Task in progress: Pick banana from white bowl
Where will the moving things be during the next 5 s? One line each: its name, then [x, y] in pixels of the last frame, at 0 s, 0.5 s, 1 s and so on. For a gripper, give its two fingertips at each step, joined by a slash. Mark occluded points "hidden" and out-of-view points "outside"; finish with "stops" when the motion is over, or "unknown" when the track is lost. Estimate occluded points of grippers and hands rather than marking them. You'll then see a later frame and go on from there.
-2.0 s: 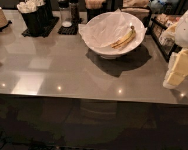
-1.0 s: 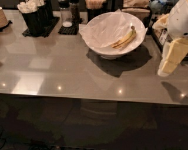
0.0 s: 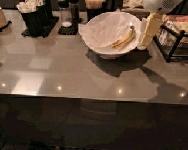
robot gripper: [141, 48]/[127, 5] [135, 49]/[122, 11] [125, 48]/[112, 15] [123, 48]/[112, 15] [120, 49]/[110, 18] [117, 47]/[108, 22] [112, 43]/[108, 29] [109, 40]/[108, 36] [108, 45]/[106, 40] [111, 46]/[105, 39] [115, 48]/[104, 37]

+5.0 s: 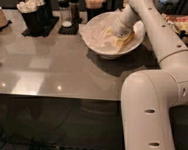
banana: [125, 40] [124, 41] [121, 42] [120, 42] [122, 41] [121, 39] [120, 40] [122, 39] [127, 35] [133, 34] [136, 33]
white bowl: [114, 35] [114, 35] [114, 35] [114, 35] [114, 35] [114, 35] [114, 35] [114, 35] [116, 35] [119, 35] [120, 35]
white paper liner: [110, 34] [110, 34] [111, 34] [111, 34] [111, 34] [111, 34] [111, 34] [111, 34] [115, 35] [117, 34] [118, 34]
robot gripper: [115, 48]/[104, 37] [113, 49]/[104, 39] [110, 51]/[105, 44] [109, 52]/[105, 46] [109, 51]/[106, 44] [109, 47]/[107, 40] [109, 46]/[106, 39] [110, 46]/[107, 38] [114, 40]/[111, 33] [120, 36]/[118, 27] [125, 34]/[123, 23]

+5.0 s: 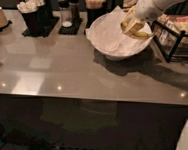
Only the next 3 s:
banana: [136, 33] [137, 31] [136, 28] [135, 26] [134, 27] [134, 29] [130, 32]
robot gripper: [125, 34]/[123, 23] [128, 29]/[127, 17] [131, 23]/[132, 12] [133, 19]/[134, 8] [133, 20]/[134, 9] [132, 22]/[134, 11] [131, 25]/[132, 14]

